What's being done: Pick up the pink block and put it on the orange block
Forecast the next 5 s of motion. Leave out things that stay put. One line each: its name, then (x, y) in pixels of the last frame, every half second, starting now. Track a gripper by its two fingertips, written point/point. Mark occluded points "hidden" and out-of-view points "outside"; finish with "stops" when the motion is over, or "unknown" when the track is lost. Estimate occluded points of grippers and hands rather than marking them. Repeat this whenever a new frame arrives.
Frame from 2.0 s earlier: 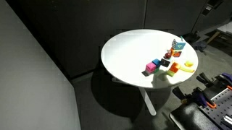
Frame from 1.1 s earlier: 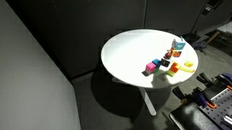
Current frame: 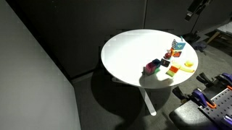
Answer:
gripper: (198, 15)/(187, 20) (186, 25)/(175, 29) (182, 32)/(171, 36) (181, 33)/(171, 37) (181, 33)/(171, 37) (178, 39)/(168, 44) (170, 47)/(161, 52) (162, 52)/(154, 57) (158, 56)/(149, 61) (156, 59)/(148, 64) (156, 60)/(148, 66)

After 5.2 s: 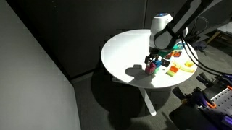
pink block: (151, 67) (151, 67) (151, 67) (151, 67) (151, 67) (151, 67) (150, 68) (151, 67) (151, 64) (154, 60) (156, 56)
gripper: (156, 61)/(148, 66) (156, 62)/(148, 67) (155, 63)/(148, 68) (154, 63)/(147, 68) (154, 64)/(146, 69) (154, 64)/(147, 69) (153, 66)/(148, 69) (154, 65)/(150, 68) (155, 61)/(150, 65) (156, 57)/(151, 60) (158, 54)/(153, 57)

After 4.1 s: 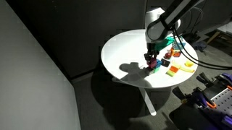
pink block: (152, 62) (154, 59) (157, 55) (160, 52) (167, 52) (174, 54) (178, 56) (180, 57) (181, 58) (181, 59) (181, 60)
gripper: (155, 60)/(150, 63) (156, 57)/(151, 59) (159, 53)/(154, 56) (164, 51)/(159, 53) (170, 50)/(165, 53) (178, 51)/(173, 54) (182, 54)/(178, 57) (184, 56)/(180, 59) (185, 56)/(180, 59) (184, 58)/(180, 61) (184, 58)/(180, 61)

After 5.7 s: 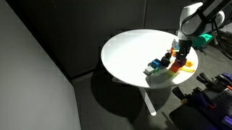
gripper: (184, 60)/(180, 63) (184, 62)/(180, 65) (184, 62)/(180, 65) (186, 60)/(179, 65) (185, 59)/(178, 64) (182, 55)/(175, 60) (178, 50)/(171, 56) (175, 45)/(167, 50) (179, 42)/(169, 47) (185, 40)/(173, 46) (185, 36)/(173, 42)

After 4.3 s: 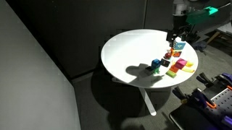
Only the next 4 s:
gripper: (183, 41)/(172, 47) (185, 37)/(173, 43) (184, 33)/(172, 39) (182, 28)/(170, 33) (182, 24)/(169, 28) (184, 18)/(171, 23) (189, 12)/(175, 16) (197, 9)/(182, 14) (201, 8)/(186, 13)

